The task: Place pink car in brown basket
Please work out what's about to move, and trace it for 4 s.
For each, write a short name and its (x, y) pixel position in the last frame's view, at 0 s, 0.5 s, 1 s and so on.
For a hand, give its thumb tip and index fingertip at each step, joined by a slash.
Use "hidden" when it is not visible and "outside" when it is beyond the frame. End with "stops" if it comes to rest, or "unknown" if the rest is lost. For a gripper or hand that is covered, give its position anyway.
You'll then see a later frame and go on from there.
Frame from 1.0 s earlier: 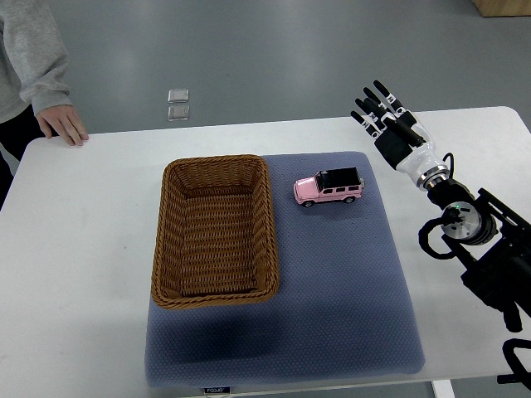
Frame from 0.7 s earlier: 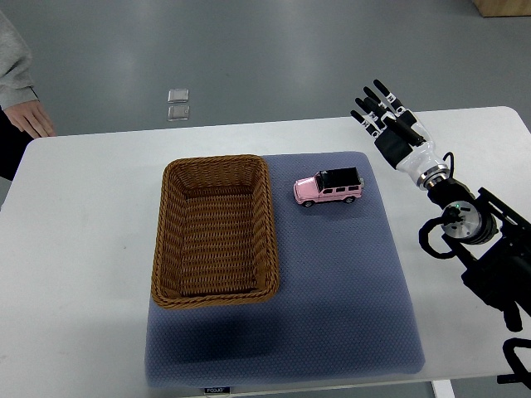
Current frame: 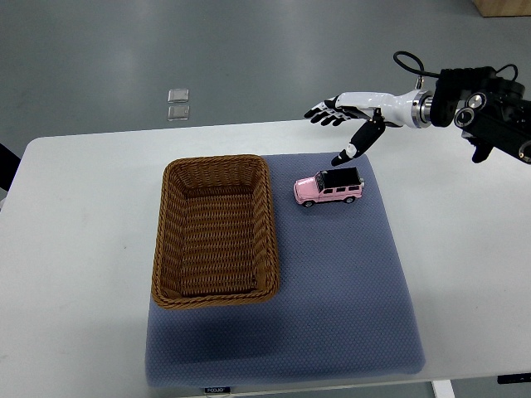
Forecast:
pink toy car: (329, 187) (329, 187) (329, 187) (336, 167) (307, 166) (254, 179) (221, 191) (220, 202) (219, 212)
black and white robot hand: (334, 163)/(305, 116) (338, 183)/(303, 144) (329, 206)/(302, 164) (339, 180)/(318, 149) (311, 176)/(292, 150) (258, 187)/(237, 160) (235, 175)/(219, 147) (260, 129)/(255, 99) (284, 82)/(291, 51)

